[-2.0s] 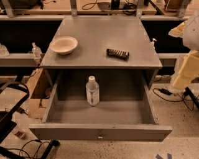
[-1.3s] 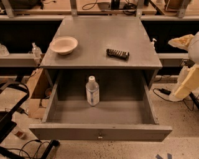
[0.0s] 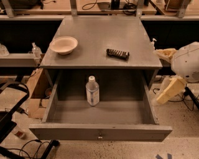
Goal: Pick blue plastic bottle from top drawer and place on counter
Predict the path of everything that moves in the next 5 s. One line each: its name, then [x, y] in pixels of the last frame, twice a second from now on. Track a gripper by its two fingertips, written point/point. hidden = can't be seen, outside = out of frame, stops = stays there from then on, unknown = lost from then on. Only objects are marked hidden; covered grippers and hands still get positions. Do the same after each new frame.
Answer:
clear plastic water bottle: [93, 92] [93, 92] [93, 92] [93, 92] [93, 92] [93, 92] [93, 92] [92, 91] [90, 91] [90, 85] [92, 72]
robot gripper with yellow fingers: [154, 103]/[154, 52] [132, 101]/[141, 57] [116, 100]/[130, 61] [106, 101]/[121, 66] [102, 104]/[116, 70] [98, 106]/[111, 73] [92, 104]/[102, 76] [87, 100]/[95, 78] [85, 96]/[91, 80] [84, 89]/[90, 76] [86, 75]/[92, 60]

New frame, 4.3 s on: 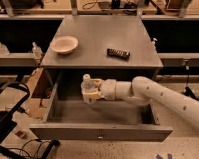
clear plastic water bottle: [89, 90] [91, 76] [94, 62] [95, 41] [97, 33] [101, 28] [108, 19] [114, 14] [118, 16] [117, 17] [109, 19]
robot gripper with yellow fingers: [83, 94]/[89, 81] [85, 80]/[91, 66] [87, 66]/[94, 50] [87, 43]/[95, 30] [89, 34]/[97, 23] [93, 29]/[101, 19] [101, 17]/[109, 11] [107, 12]/[115, 7] [113, 15]/[120, 10] [111, 15]/[118, 11] [103, 18]/[110, 12]

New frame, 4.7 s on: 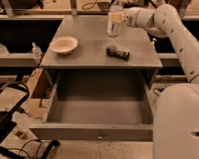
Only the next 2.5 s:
clear plastic water bottle: [115, 18] [106, 19] [102, 22] [101, 24] stops
robot gripper with yellow fingers: [109, 16]/[116, 11] [100, 19]/[107, 13] [96, 22]/[103, 16] [95, 25]/[102, 18] [95, 25]/[102, 17] [91, 30]/[106, 15]

